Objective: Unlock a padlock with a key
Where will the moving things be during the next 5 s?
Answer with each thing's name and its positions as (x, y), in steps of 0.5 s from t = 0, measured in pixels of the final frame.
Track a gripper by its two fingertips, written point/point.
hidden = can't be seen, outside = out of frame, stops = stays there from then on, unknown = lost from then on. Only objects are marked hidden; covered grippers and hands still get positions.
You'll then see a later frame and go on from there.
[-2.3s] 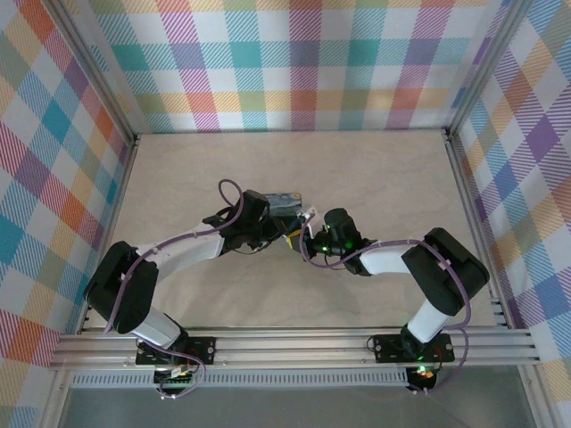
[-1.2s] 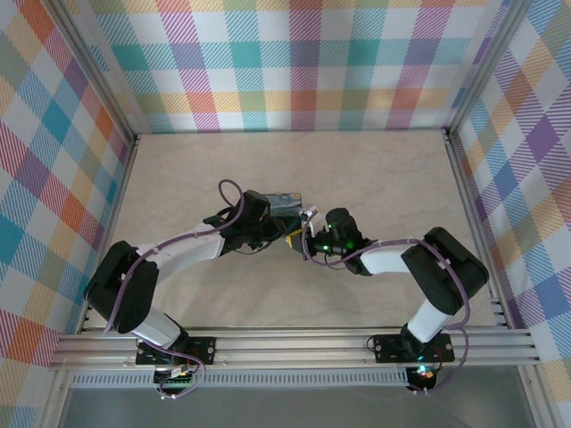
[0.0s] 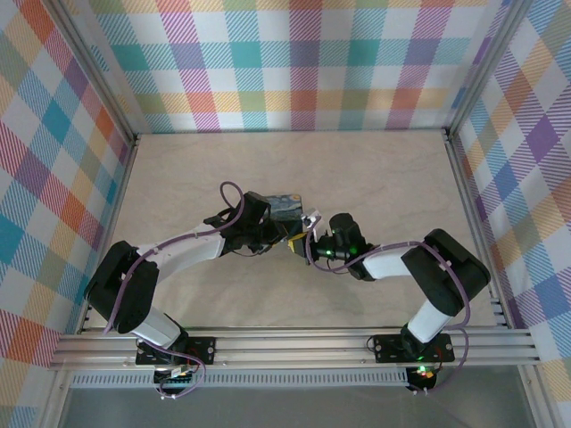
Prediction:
robot's left gripper: (282, 237)/(287, 234) (280, 239)/(284, 236) (275, 252)/(283, 249) (263, 231)/(282, 227) (281, 224)/(292, 222) (289, 222)/(294, 221) (292, 221)/(294, 221) stops
robot's right gripper: (291, 236)/(291, 236) (298, 241)/(298, 241) (303, 237)/(303, 237) (302, 235)/(302, 235) (298, 227)/(298, 227) (297, 225)/(297, 225) (296, 224)/(296, 224) (294, 223)/(294, 223) (301, 227)/(305, 220) (297, 231)/(299, 225) (296, 230)/(297, 225)

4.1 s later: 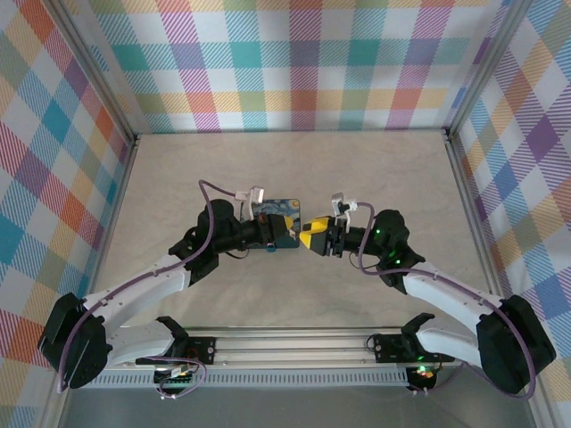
small silver key: (292, 233) (292, 232) (292, 232) (292, 231) (291, 231) (292, 233) (294, 234) (282, 222) (284, 222) stops
robot's left gripper: (293, 221)/(293, 221) (293, 220)/(294, 220) (293, 220)/(294, 220) (293, 220)/(294, 220) (293, 219)/(293, 219) (283, 219)/(292, 220) (256, 242)/(272, 237) (248, 246)/(264, 239) (248, 243)/(267, 238) (255, 231)/(273, 227) (262, 245)/(279, 248)
robot's right gripper: (301, 229)/(305, 221) (296, 231)/(298, 225) (296, 230)/(297, 225) (292, 231)/(293, 226) (291, 228)/(291, 228) (299, 231)/(299, 231) (299, 233)/(299, 233) (284, 216)/(284, 216) (290, 221)/(290, 221) stops

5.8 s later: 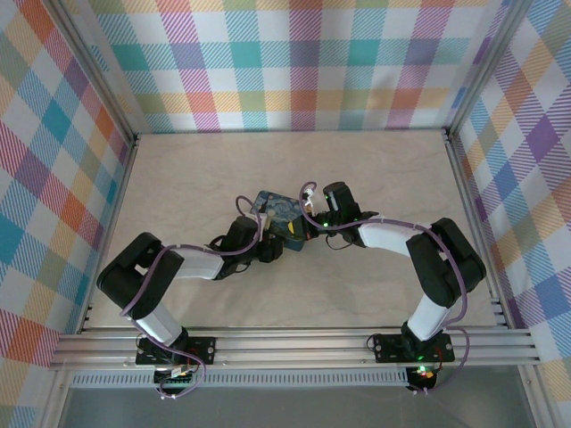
small silver key: (287, 224) (288, 223) (288, 223) (292, 231) (296, 240) (300, 250) (296, 250) (293, 245) stops
robot's left gripper: (272, 240)/(283, 243) (279, 240)/(288, 242) (277, 236)/(285, 237) (280, 236)/(285, 237) (286, 234)/(291, 234) (286, 233)/(290, 232) (287, 238)/(292, 236) stops
robot's right gripper: (292, 222)/(292, 222) (292, 221)/(292, 221) (293, 221)/(293, 221) (295, 222)/(295, 222) (309, 228)/(309, 228) (305, 253)/(305, 253) (299, 251)/(299, 251) (296, 248)/(297, 248) stops

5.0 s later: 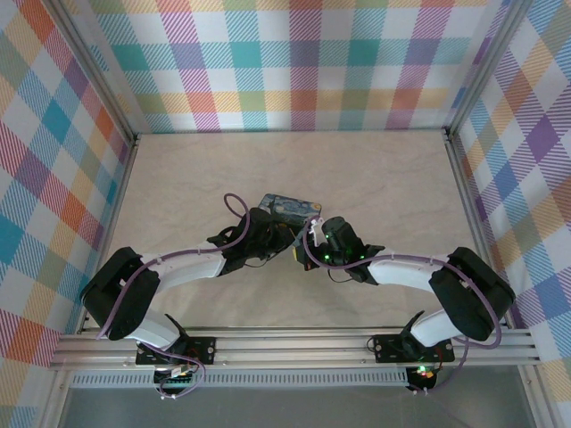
small silver key: (293, 245) (293, 243) (294, 242) (293, 241) (291, 240) (290, 243) (288, 242) (284, 236) (279, 235) stops
robot's left gripper: (291, 239)/(295, 236) (291, 236)/(296, 234) (291, 236)/(295, 233) (291, 235)/(295, 232) (291, 233)/(295, 230) (290, 239)/(294, 235) (285, 244)/(297, 233) (256, 235)/(269, 224) (267, 224)/(277, 221) (276, 224)/(282, 224) (283, 226)/(284, 227)
robot's right gripper: (296, 245)/(296, 245) (296, 242)/(296, 242) (296, 241)/(296, 241) (294, 240)/(294, 240) (292, 239)/(292, 239) (292, 244)/(292, 244) (290, 238)/(290, 238) (289, 234)/(289, 234) (284, 232)/(284, 232) stops

